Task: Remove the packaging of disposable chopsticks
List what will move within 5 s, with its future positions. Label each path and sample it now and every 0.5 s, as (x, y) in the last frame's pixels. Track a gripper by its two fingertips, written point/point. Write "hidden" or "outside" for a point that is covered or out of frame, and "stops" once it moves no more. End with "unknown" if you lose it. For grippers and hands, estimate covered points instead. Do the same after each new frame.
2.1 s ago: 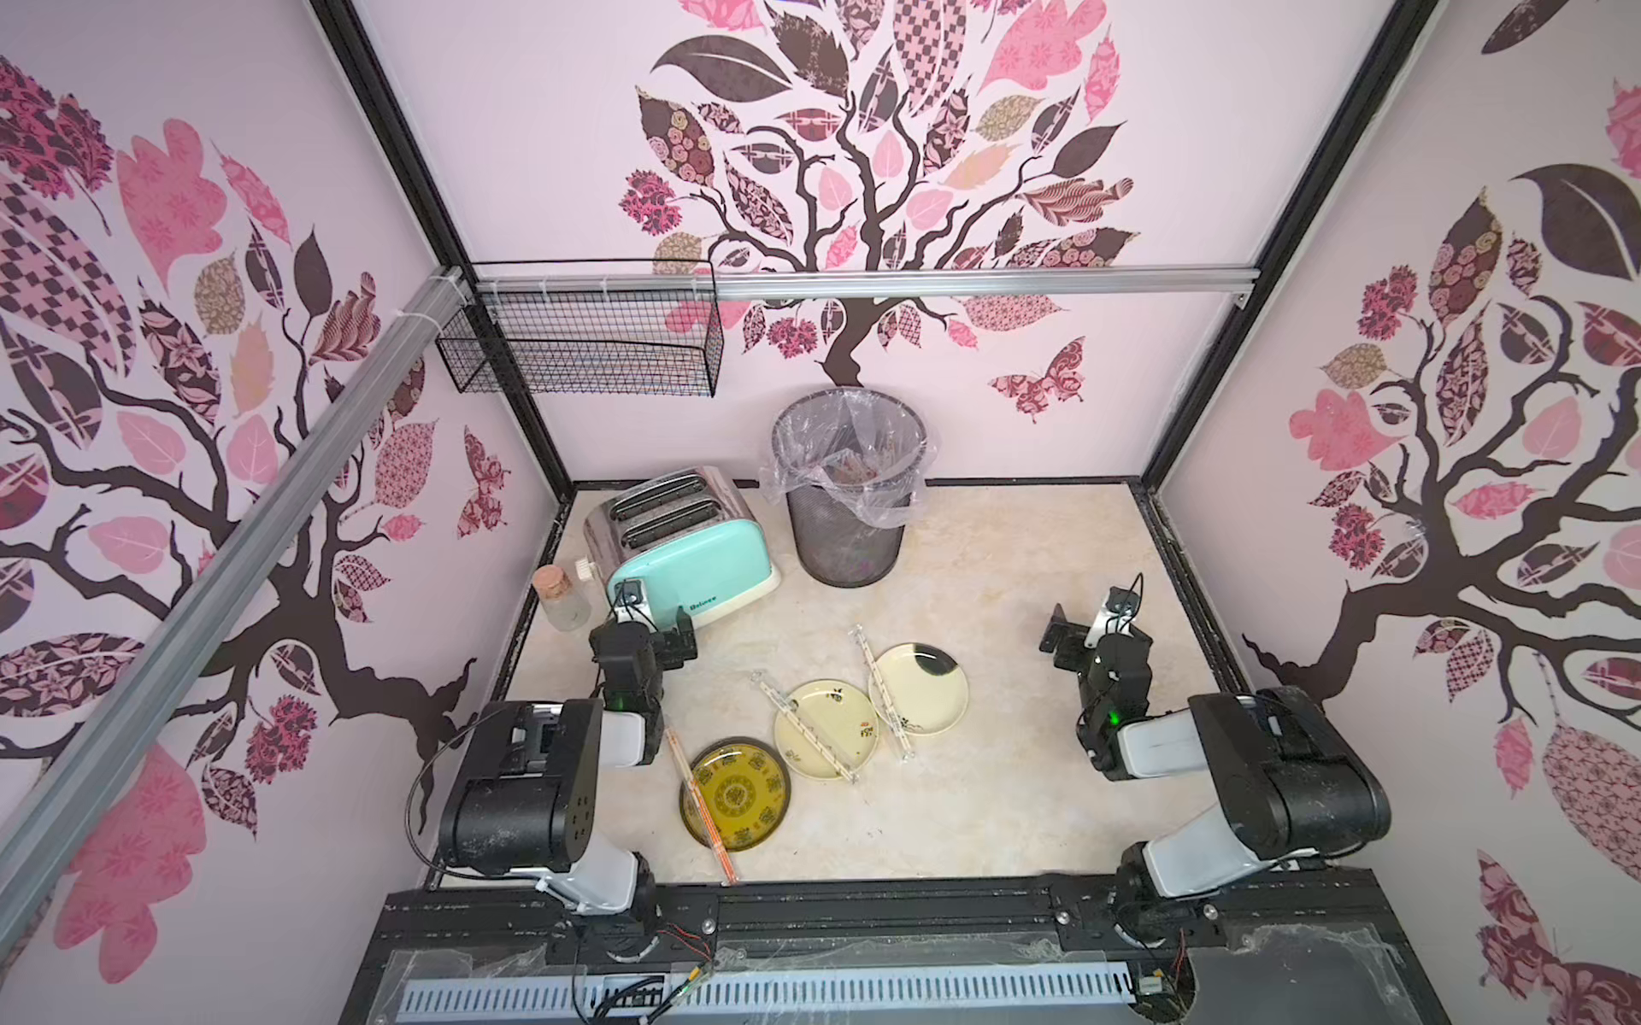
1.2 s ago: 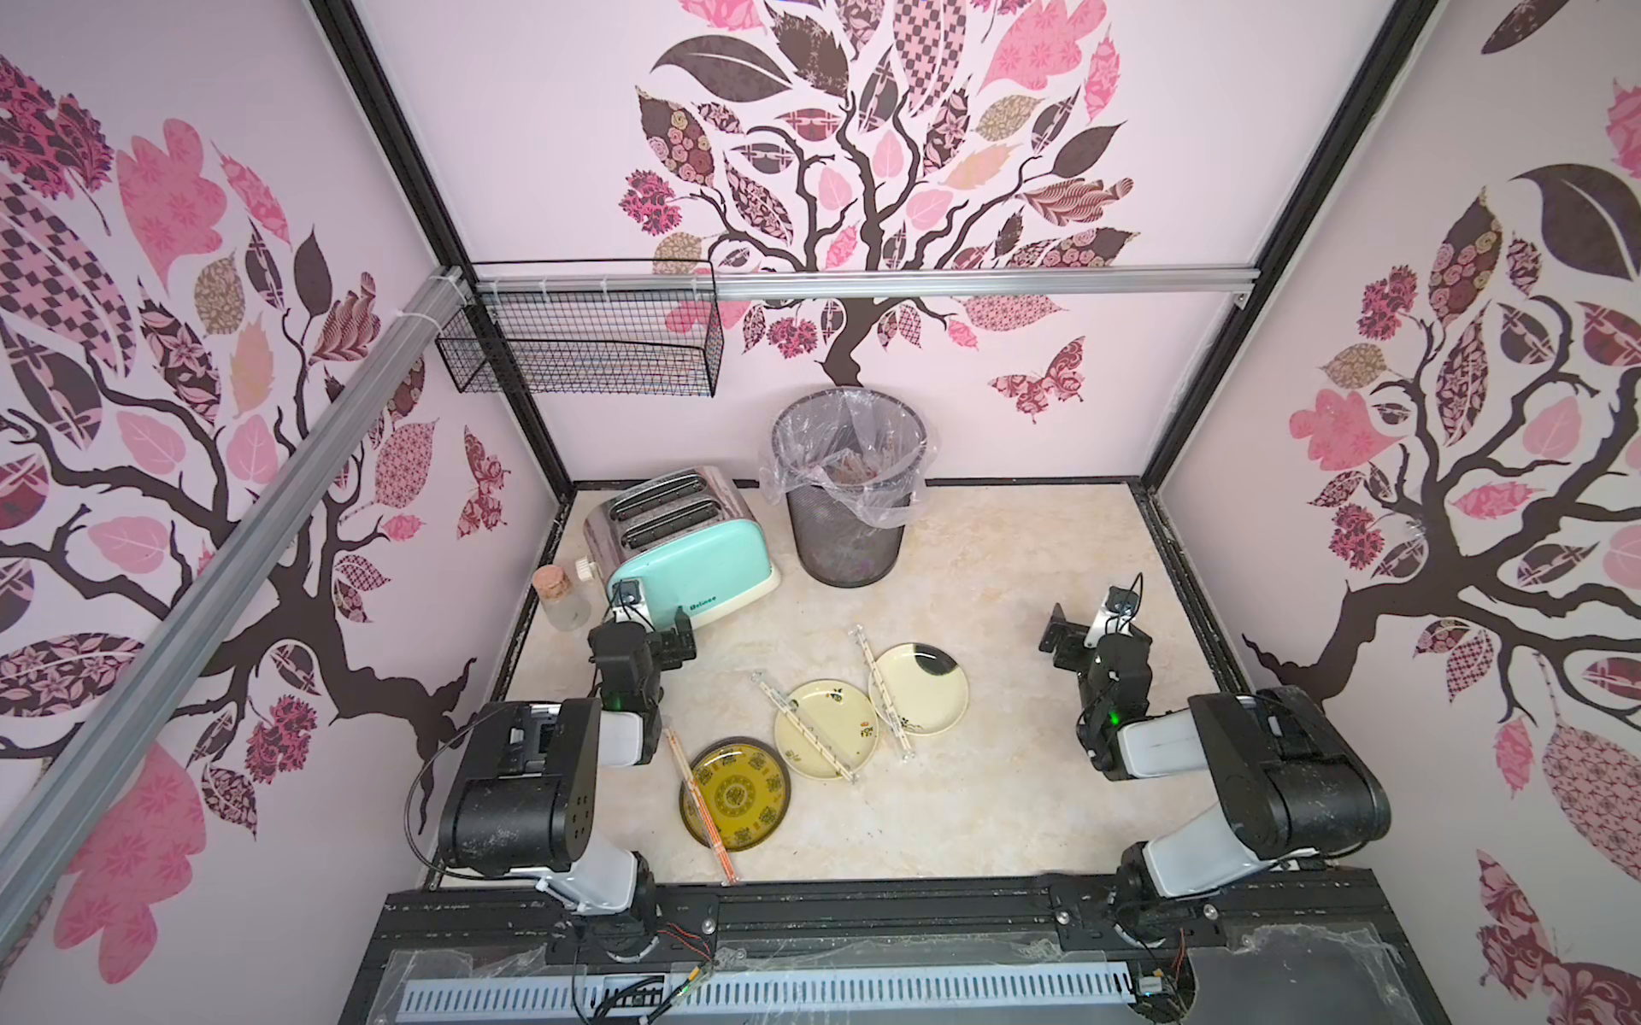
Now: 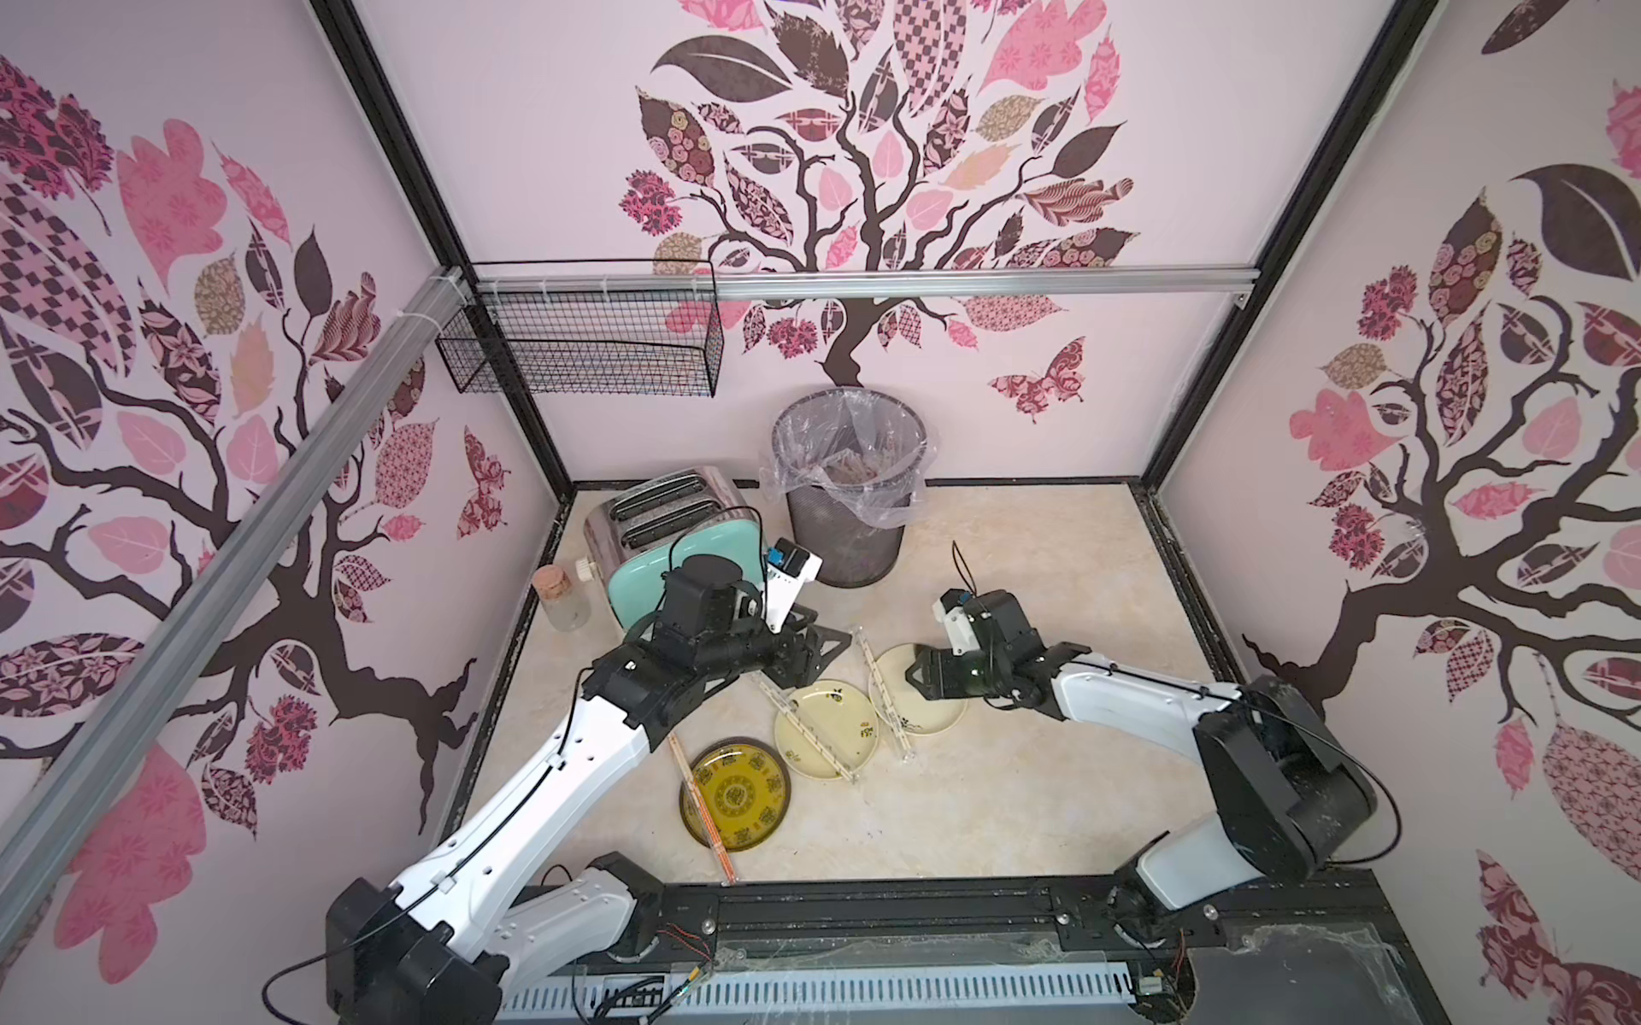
pale wooden chopsticks: (885, 692) (885, 692) (889, 690) (907, 684) (921, 669) (947, 604) (948, 592) (944, 591) (928, 568) stops
clear plastic chopstick wrapper: (882, 689) (882, 689) (886, 688) (904, 683) (918, 666) (944, 604) (946, 592) (942, 591) (928, 571) stops
robot's left gripper: (818, 617)/(849, 640) (811, 657)/(840, 676) (804, 658)/(834, 675) (805, 662)/(836, 678) (802, 646)/(833, 662) (878, 547)/(900, 562) (939, 531)/(949, 542) (950, 534)/(951, 535) (921, 504)/(922, 504) stops
robot's right gripper: (907, 676)/(936, 674) (888, 685)/(912, 682) (876, 691)/(893, 688) (898, 686)/(905, 685) (914, 671)/(920, 669) (942, 603)/(946, 600) (939, 601)/(942, 597) (935, 603)/(938, 599) (934, 640)/(944, 620) (920, 624)/(921, 615) (917, 624)/(917, 622)

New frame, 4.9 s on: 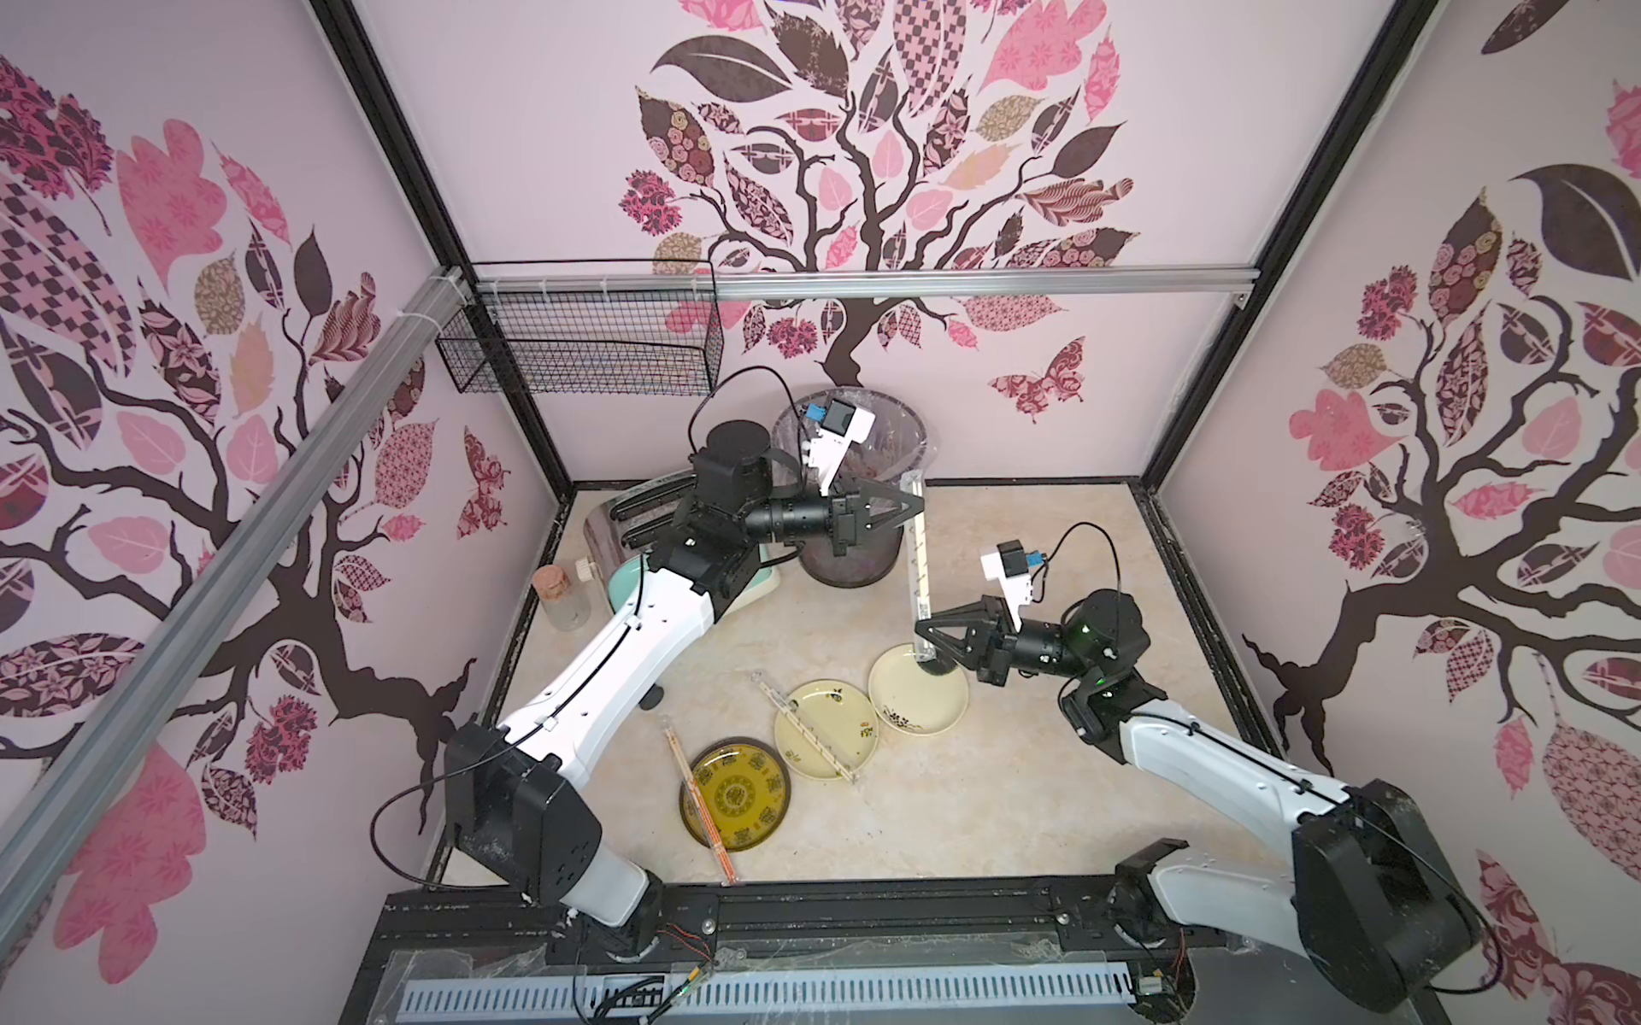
robot's left gripper: (920, 503)/(921, 504) (922, 511)/(924, 513) (932, 541)/(934, 544) (927, 554)/(929, 556) (918, 553)/(930, 563) (914, 489)/(932, 503) (939, 508)/(940, 509) (933, 525)/(934, 526) (925, 555)/(928, 557) (925, 580)/(928, 583) (918, 597)/(926, 603)

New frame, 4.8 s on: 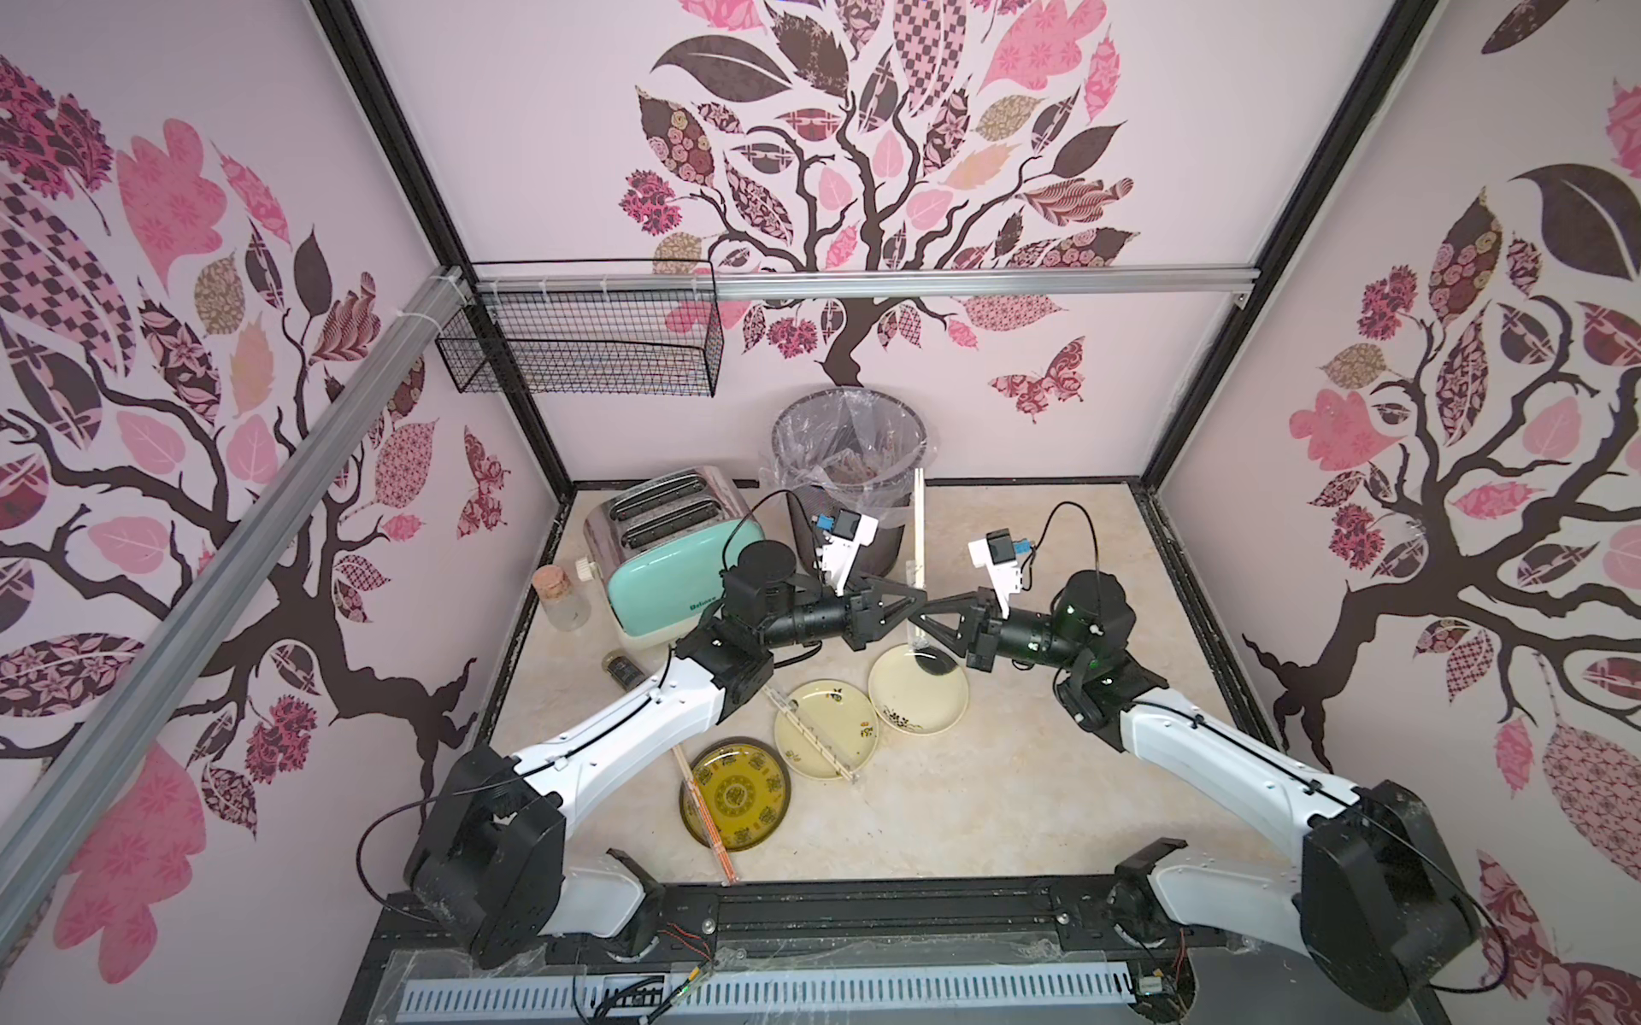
pale wooden chopsticks: (918, 546) (918, 541) (908, 548) (908, 541) (905, 537) (903, 538) (897, 544) (890, 548) (882, 550) (868, 543) (854, 530)
clear plastic chopstick wrapper: (918, 594) (915, 589) (908, 594) (906, 593) (904, 593) (901, 594) (898, 598) (893, 600) (889, 601) (882, 604) (874, 606)
robot's left gripper: (922, 598)/(927, 601) (892, 567)/(911, 580) (899, 538)/(913, 549) (909, 536)/(914, 540) (914, 583)/(918, 585) (903, 573)/(918, 582) (889, 523)/(904, 532) (896, 526)/(903, 530) (897, 528)/(898, 529) (861, 506)/(862, 506) (854, 497)/(855, 497)
robot's right gripper: (910, 610)/(911, 609) (905, 608)/(906, 606) (898, 618)/(898, 616) (895, 620)/(896, 618) (893, 605)/(894, 603) (892, 609)/(893, 607) (888, 618)/(889, 616) (886, 625)/(886, 622) (882, 628)/(883, 626) (884, 635)/(885, 632) (884, 664)/(890, 646)

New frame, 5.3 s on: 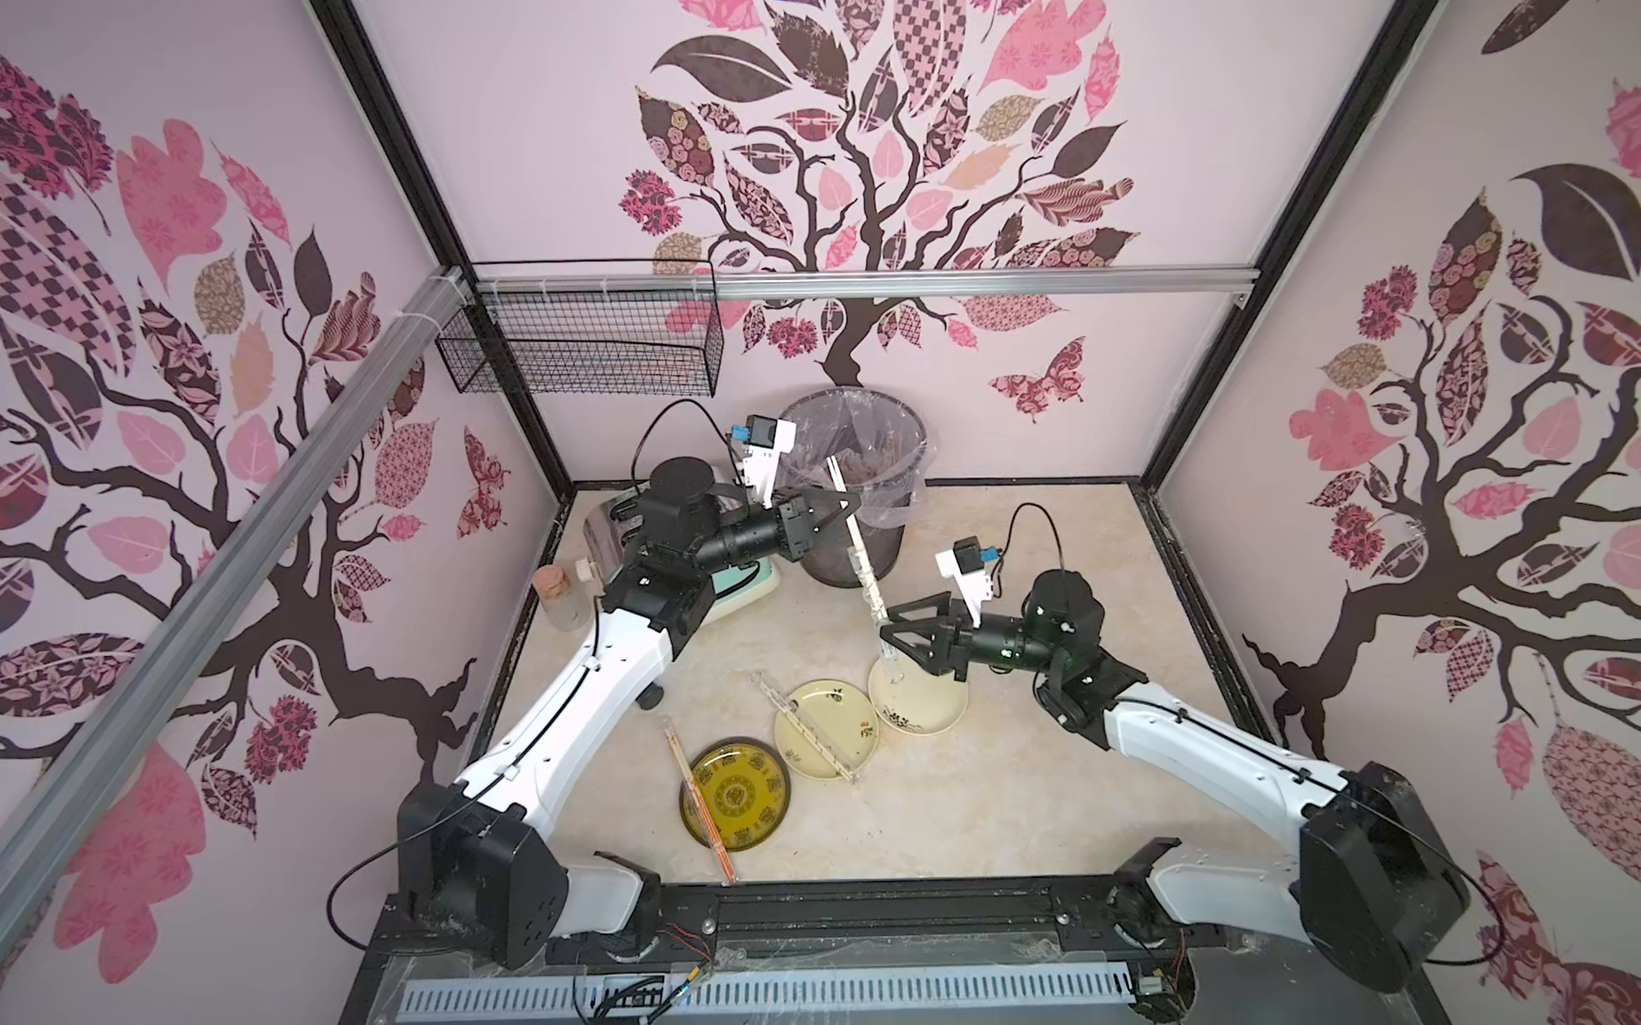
pale wooden chopsticks: (854, 530) (854, 530) (854, 530) (854, 530) (839, 528) (814, 528) (794, 571) (792, 603) stops
clear plastic chopstick wrapper: (874, 605) (874, 605) (874, 605) (877, 607) (889, 622) (907, 633) (890, 524) (876, 397) (853, 393) (841, 400) (841, 400)
robot's left gripper: (856, 499)/(857, 499) (856, 499)/(857, 499) (855, 498)/(856, 498) (856, 499)/(857, 500) (854, 498)/(856, 499) (803, 488)/(804, 488) (785, 531)/(786, 531) (789, 570)/(790, 570) stops
robot's right gripper: (880, 633)/(886, 616) (881, 649)/(881, 649) (888, 675)/(893, 661) (877, 638)/(881, 626) (879, 635)/(879, 634) (904, 640)/(905, 640) (892, 537)/(893, 537) (873, 387)/(874, 387) (835, 377)/(835, 376) (829, 410)/(840, 405) (825, 409)/(846, 401)

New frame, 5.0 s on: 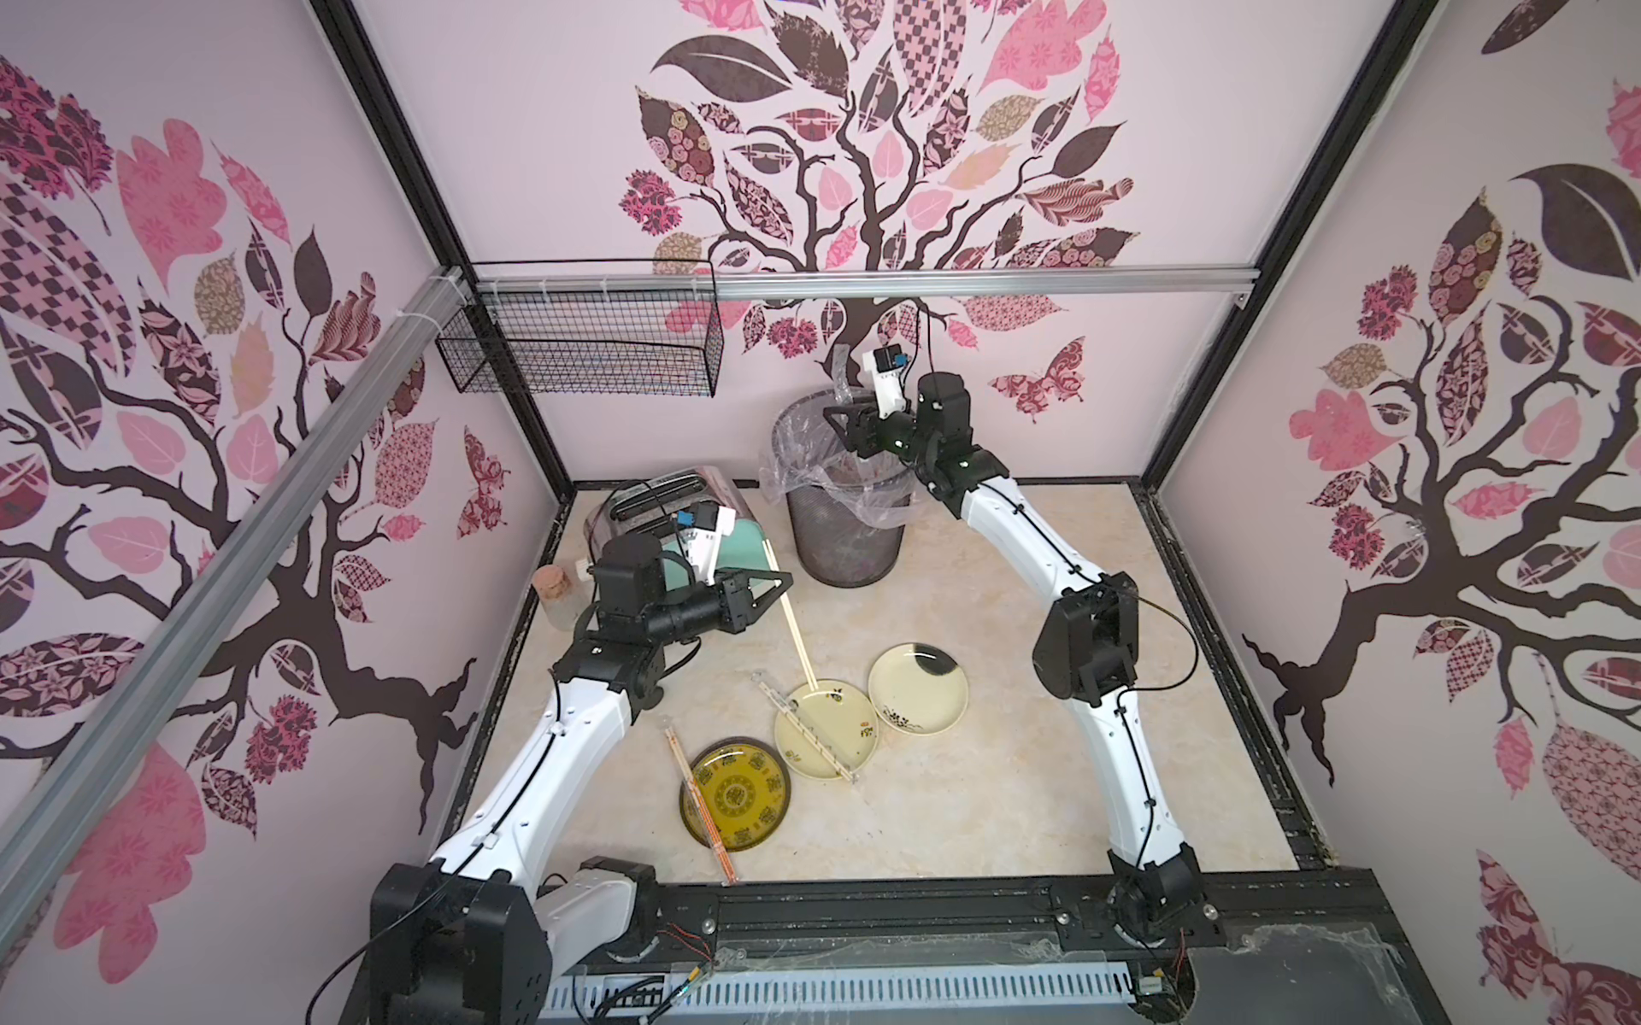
clear plastic chopstick wrapper: (841, 400) (854, 392) (854, 430) (844, 458) stops
robot's right gripper: (825, 409)/(846, 401) (829, 410)/(859, 398) (829, 444)/(863, 426) (817, 452)/(857, 424) (824, 431)/(865, 406) (833, 448)/(838, 446) (832, 448)/(859, 439) (832, 426)/(877, 413) (843, 407)/(890, 392) (885, 527)/(916, 514) (824, 622)/(839, 611)

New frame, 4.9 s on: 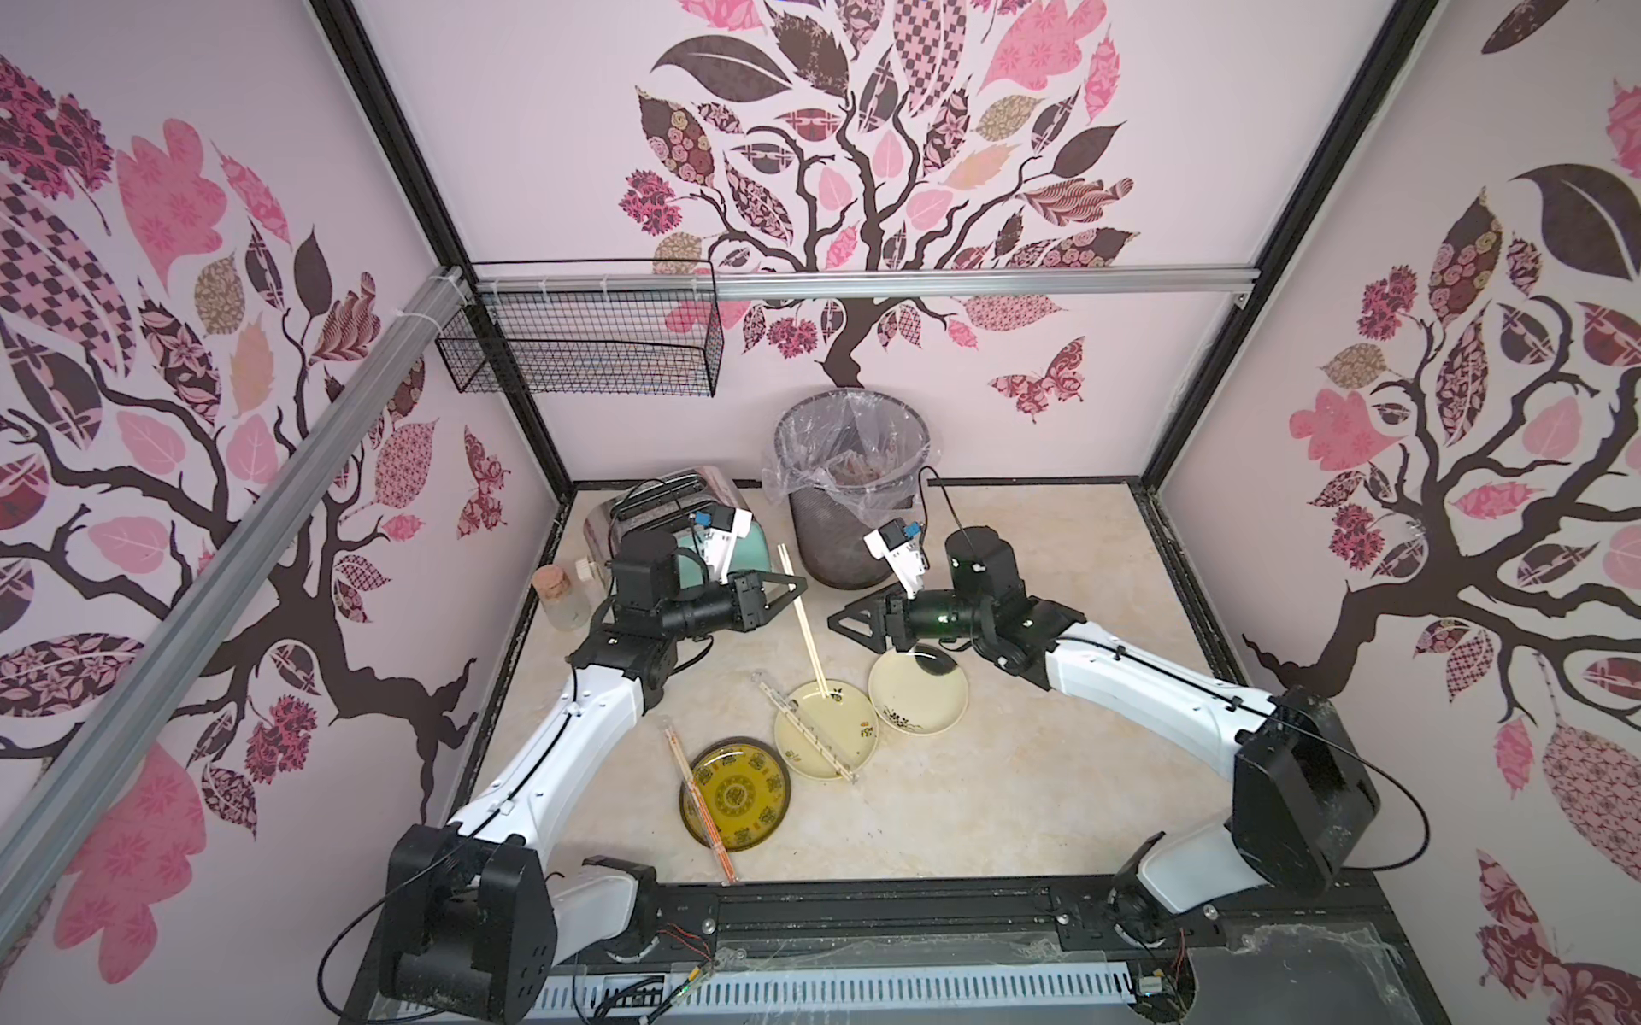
pale wooden chopsticks: (803, 620) (804, 624) (809, 629) (809, 632) (832, 645) (908, 667) (914, 673) (920, 679) (919, 683) stops
robot's right gripper: (830, 621)/(847, 610) (807, 637)/(818, 628) (796, 643)/(802, 638) (799, 640)/(800, 640) (811, 647)/(813, 646) (903, 677)/(905, 676) (918, 688)/(921, 687) stops

